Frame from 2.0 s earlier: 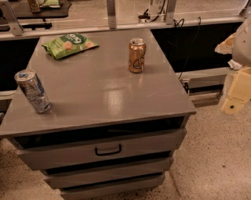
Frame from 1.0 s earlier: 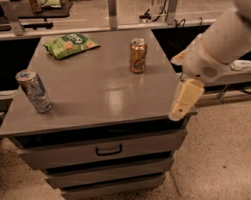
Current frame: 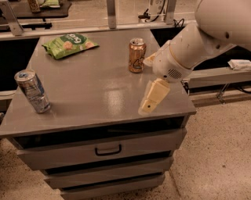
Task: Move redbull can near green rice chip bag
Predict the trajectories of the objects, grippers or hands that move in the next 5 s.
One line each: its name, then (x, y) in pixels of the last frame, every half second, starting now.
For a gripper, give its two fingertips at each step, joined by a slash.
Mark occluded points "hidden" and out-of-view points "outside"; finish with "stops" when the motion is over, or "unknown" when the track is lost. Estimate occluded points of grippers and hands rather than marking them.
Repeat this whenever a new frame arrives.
silver and blue Red Bull can: (33, 91) (33, 91) (33, 91) (33, 91) (33, 91) (33, 91) (31, 90) (35, 88) (54, 72) (72, 57) (73, 55)
robot gripper: (142, 113)/(144, 62) (115, 108)/(122, 59) (84, 103)/(93, 57) (60, 101)/(69, 58) (45, 100)/(52, 60) (31, 98)/(36, 62) (19, 91)/(27, 68) (23, 88)/(33, 68) (43, 73)/(52, 55) (61, 59)/(70, 41) (63, 58)/(72, 39)

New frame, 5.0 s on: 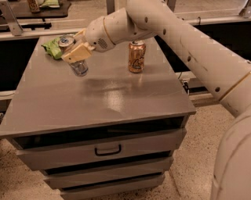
silver and blue Red Bull can: (73, 55) (77, 49) (81, 42) (83, 38) (82, 41) (80, 41) (80, 41) (82, 40) (85, 40) stops
robot gripper: (63, 58)/(72, 39) (67, 50)/(76, 32) (72, 43)/(81, 26) (75, 39)/(84, 24) (73, 41)/(82, 27) (72, 41)/(81, 28) (71, 41)/(81, 28) (72, 42)/(83, 26) (71, 48)/(85, 23) (76, 48)/(93, 18) (96, 39)/(112, 8)

